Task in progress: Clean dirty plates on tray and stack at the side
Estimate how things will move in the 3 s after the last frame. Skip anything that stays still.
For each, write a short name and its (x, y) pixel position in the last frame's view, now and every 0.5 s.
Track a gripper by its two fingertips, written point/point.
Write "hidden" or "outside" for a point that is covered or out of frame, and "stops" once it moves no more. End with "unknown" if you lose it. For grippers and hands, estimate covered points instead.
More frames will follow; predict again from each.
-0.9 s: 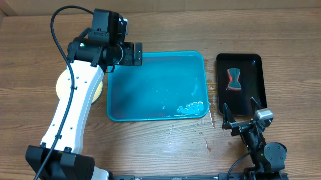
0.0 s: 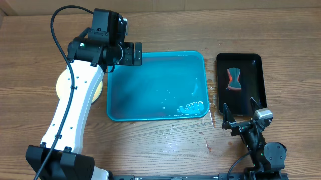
robot's left gripper: (113, 54)/(140, 55) (97, 50)/(128, 50) (85, 89)/(113, 87) (89, 105)/(116, 105) stops

